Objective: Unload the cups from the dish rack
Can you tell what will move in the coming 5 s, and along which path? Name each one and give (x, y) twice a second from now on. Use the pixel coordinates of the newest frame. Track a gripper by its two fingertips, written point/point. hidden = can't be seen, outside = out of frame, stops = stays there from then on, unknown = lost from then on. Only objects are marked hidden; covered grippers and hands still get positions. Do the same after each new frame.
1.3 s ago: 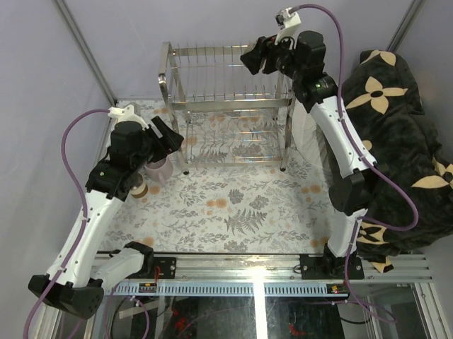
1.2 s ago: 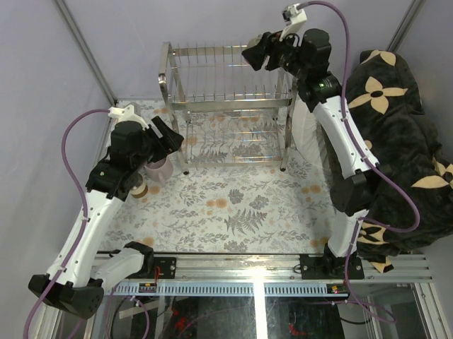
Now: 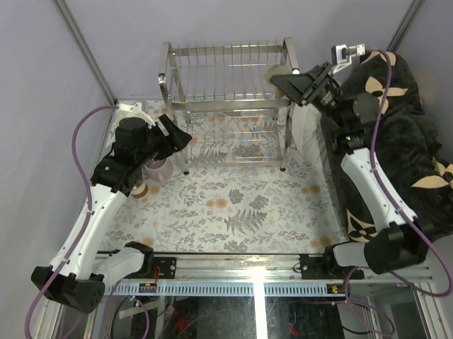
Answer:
small olive-beige cup: (278, 78) (280, 133) (281, 166) (282, 170) (282, 172) (281, 173) (280, 174) (280, 172) stops
robot's left gripper: (174, 143)/(189, 135) (201, 157)/(217, 153) (223, 187)/(239, 188) (241, 197)/(258, 204) (258, 190)/(275, 203) (268, 185)/(286, 200) (268, 173)/(286, 187) (273, 170)/(289, 181) (281, 171)/(286, 175) (287, 172)/(287, 172) (286, 173)/(286, 173)
robot's right gripper: (272, 77)/(270, 78) (272, 136)/(273, 140) (274, 163)/(275, 170) (277, 162)/(276, 169) (277, 163)/(275, 170) (276, 164)/(275, 172) (275, 166)/(274, 173) (276, 164)/(274, 171) stops

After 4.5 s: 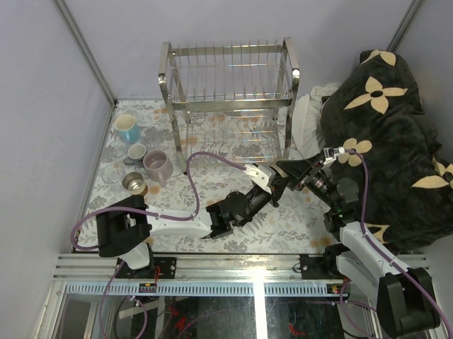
small olive-beige cup: (278, 171) (277, 171) (266, 164) (230, 163) hidden hidden hidden (154, 198) stops
robot's left gripper: (287, 172)/(287, 172) (286, 172)/(286, 173) (277, 168)/(278, 169) (241, 167)/(242, 168) (186, 176)/(186, 176) (174, 185)/(175, 185) (165, 192)/(166, 191) (161, 197)/(162, 197) (161, 197)/(165, 195) (152, 192)/(165, 184) (152, 180)/(171, 167)
robot's right gripper: (277, 162)/(274, 169) (277, 162)/(274, 170) (277, 162)/(273, 171) (276, 168)/(276, 177) (274, 174)/(277, 181) (273, 178)/(277, 183) (273, 179)/(277, 184) (272, 180)/(276, 185) (272, 180)/(276, 186) (272, 181)/(276, 186) (275, 178)/(284, 181)

